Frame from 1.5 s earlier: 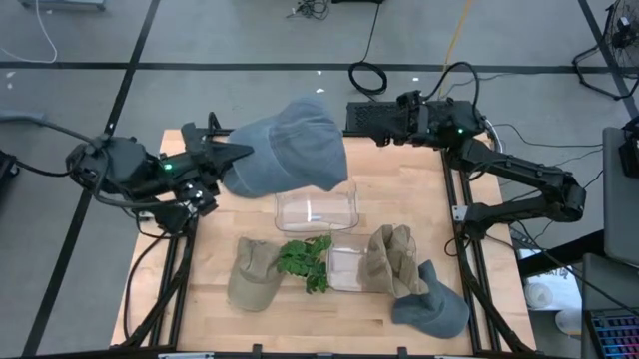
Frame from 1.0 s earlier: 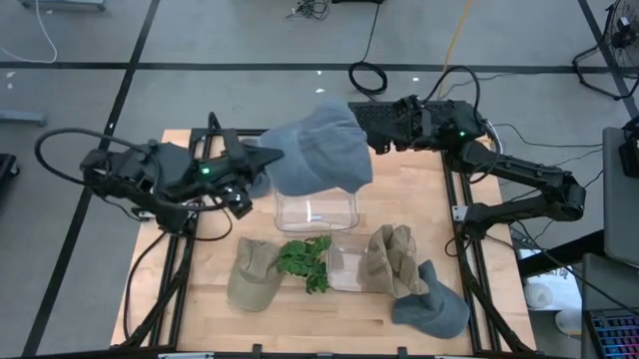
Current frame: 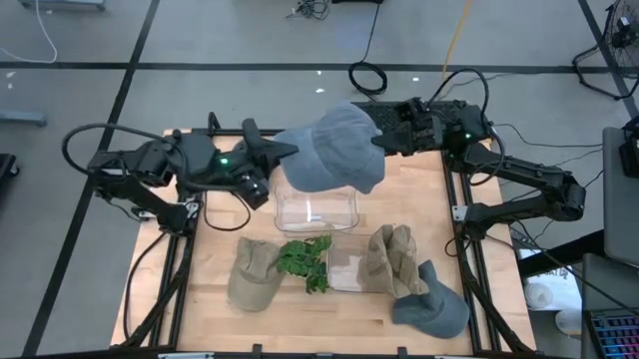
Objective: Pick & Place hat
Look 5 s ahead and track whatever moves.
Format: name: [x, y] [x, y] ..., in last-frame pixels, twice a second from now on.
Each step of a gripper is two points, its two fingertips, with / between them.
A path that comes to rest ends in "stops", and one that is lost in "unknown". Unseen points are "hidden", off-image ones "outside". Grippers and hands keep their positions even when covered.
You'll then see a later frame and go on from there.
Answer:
blue baseball cap: [332, 150] [351, 150] [371, 150] [377, 155] [363, 166] [350, 178] [340, 187] [338, 194] [335, 201] stops
robot's left gripper: [297, 148]/[297, 149] [274, 142]/[275, 153] [245, 150]/[250, 159] [223, 133]/[229, 141] [220, 127]/[225, 135] [217, 124]/[223, 132] stops
robot's right gripper: [371, 138]/[371, 138] [402, 125]/[402, 125] [400, 123]/[400, 123] [369, 128]/[369, 128] [345, 138]/[345, 138] [340, 163]/[340, 163] [338, 172]/[338, 172] [338, 189]/[338, 189] [337, 196]/[337, 196] [335, 194]/[335, 194] [336, 194]/[337, 187]

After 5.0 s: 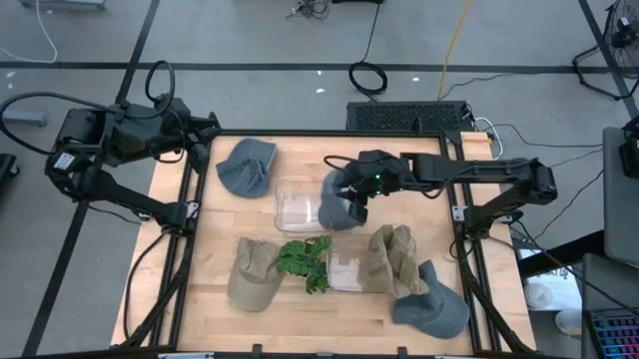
blue baseball cap: [247, 169] [247, 169] [247, 169] [247, 169] [247, 169] [247, 169] [247, 169] [246, 169] [246, 170] [246, 170] [251, 156]
robot's left gripper: [217, 122]/[223, 129] [216, 122]/[222, 130] [216, 121]/[222, 129] [215, 127]/[224, 138] [220, 142]/[230, 158] [231, 157]/[238, 173] [248, 152]/[258, 165] [260, 152]/[273, 157] [265, 159]/[279, 164] [271, 160]/[272, 160] [267, 147]/[267, 147]
robot's right gripper: [336, 194]/[337, 187] [329, 183]/[332, 168] [325, 164]/[328, 147] [331, 162]/[334, 145] [339, 168]/[341, 151] [343, 171]/[346, 153] stops

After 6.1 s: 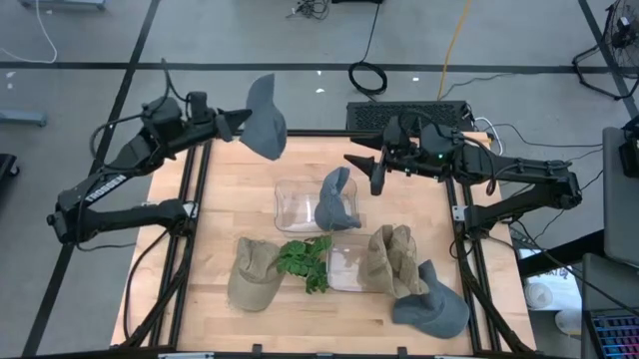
blue baseball cap: [263, 120] [250, 114] [234, 100] [222, 78] [242, 71] [267, 64] [282, 60] [291, 69] [302, 85] [313, 102] [320, 127]
robot's left gripper: [251, 111]/[251, 111] [233, 109]/[233, 109] [210, 101]/[210, 102] [194, 97]/[194, 98] [203, 98]/[203, 99] [229, 89]/[229, 90] [233, 79]/[233, 80] [245, 80]/[245, 81] [250, 82]/[250, 83] [265, 74]/[258, 91] [242, 93]/[232, 112]
robot's right gripper: [344, 155]/[350, 140] [340, 162]/[348, 142] [340, 158]/[345, 139] [351, 136]/[350, 122] [356, 119]/[353, 107] [361, 114]/[352, 99] [335, 111]/[325, 91] [334, 119]/[323, 96] [329, 112]/[329, 111] [350, 128]/[350, 127] [362, 143]/[361, 142]

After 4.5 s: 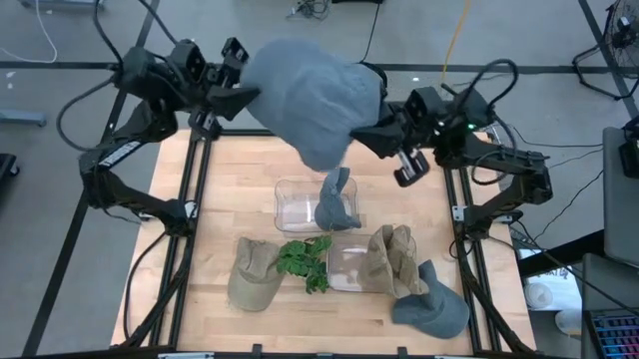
blue baseball cap: [313, 102] [320, 127] [328, 152] [330, 161] [328, 165] [322, 186] [316, 200] [316, 206] [321, 205] stops
robot's left gripper: [265, 74]/[258, 91] [242, 93]/[232, 112] [211, 98]/[199, 116] [211, 98]/[199, 116] [211, 99]/[200, 116] [213, 101]/[201, 118] [216, 104]/[205, 121] stops
robot's right gripper: [350, 128]/[350, 127] [362, 143]/[361, 142] [332, 150]/[332, 149] [321, 150]/[321, 150] [312, 144]/[312, 143] [304, 173]/[304, 172] [300, 186]/[300, 186] [302, 204]/[303, 203] [306, 203]/[306, 202] [308, 205]/[308, 195] [306, 201]/[307, 189]

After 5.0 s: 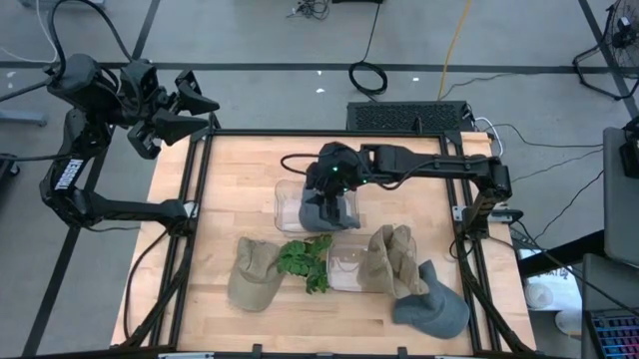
robot's right gripper: [306, 201]/[307, 189] [304, 202]/[305, 184] [333, 195]/[334, 174] [392, 201]/[395, 181] [424, 199]/[429, 181] [445, 247]/[447, 232] [478, 300]/[478, 282] [458, 311]/[462, 291] [436, 300]/[444, 284] [430, 295]/[440, 281] [429, 293]/[437, 283]

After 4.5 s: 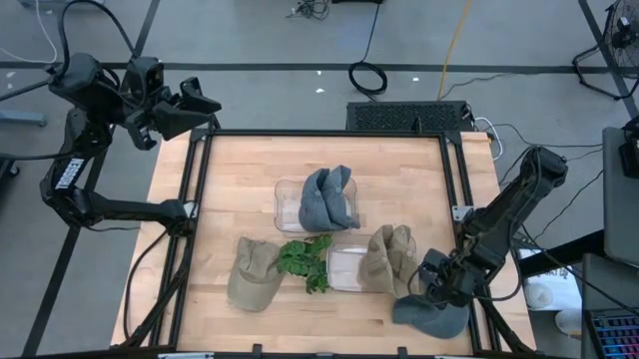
blue baseball cap: [431, 304] [431, 304] [432, 306] [436, 313] [446, 322] [459, 329] [446, 311] [413, 242] [403, 184] [381, 155] [353, 133]
robot's left gripper: [222, 107]/[210, 118] [227, 107]/[215, 117] [227, 107]/[215, 118] [226, 107]/[215, 118] [227, 107]/[215, 118] [226, 107]/[215, 118] [228, 106]/[217, 118] [230, 105]/[220, 119] [230, 105]/[220, 119] [242, 103]/[233, 118] [241, 101]/[233, 119]
robot's right gripper: [430, 295]/[440, 281] [429, 293]/[437, 283] [436, 291]/[437, 289] [442, 294]/[442, 294] [455, 310]/[455, 310] [466, 319]/[466, 319] [458, 308]/[458, 308] [435, 241]/[435, 241] [426, 190]/[426, 190] [401, 159]/[401, 159] [373, 137]/[373, 137]

